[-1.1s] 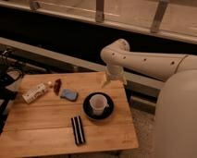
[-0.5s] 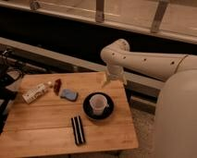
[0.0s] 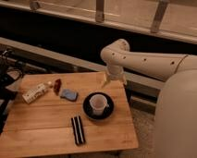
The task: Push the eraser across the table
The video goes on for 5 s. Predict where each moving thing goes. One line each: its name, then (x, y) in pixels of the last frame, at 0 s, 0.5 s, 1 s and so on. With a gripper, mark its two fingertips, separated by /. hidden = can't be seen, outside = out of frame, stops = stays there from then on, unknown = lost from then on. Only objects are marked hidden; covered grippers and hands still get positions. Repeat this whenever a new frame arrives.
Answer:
translucent plastic cup: (98, 105) (98, 105) (98, 105) (97, 105) (97, 105) (96, 105) (96, 106) (95, 106) (95, 106) hidden hidden
robot's right gripper: (103, 87)/(124, 83) (103, 87)/(124, 83) (104, 88)/(123, 84) (108, 88)/(116, 87) (107, 91)/(108, 90) (105, 95)/(106, 95) (103, 97)/(105, 96) (108, 91)/(110, 91) (121, 99)/(122, 99) (116, 109)/(117, 109) (112, 110)/(114, 110)

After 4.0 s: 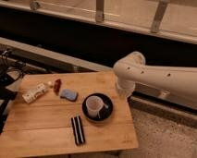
robot's right gripper: (121, 99)/(122, 99) (116, 109)/(117, 109) (112, 110)/(114, 110) (110, 111)/(111, 110) (114, 119)/(115, 118) (107, 125)/(110, 124) (106, 124)/(107, 124) (104, 123)/(105, 123) (100, 127)/(102, 127) (91, 133)/(93, 132) (87, 132)/(88, 131)

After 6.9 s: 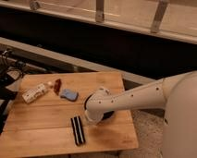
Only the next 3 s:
black and white striped eraser: (78, 131) (77, 131) (76, 132) (75, 132) (74, 133) (72, 134) (71, 134)
robot's right gripper: (88, 126)/(89, 125) (84, 132)/(85, 131) (83, 133)/(84, 132) (72, 136)/(74, 134) (70, 135)/(71, 134) (79, 134)/(80, 133) (76, 135)/(77, 134)

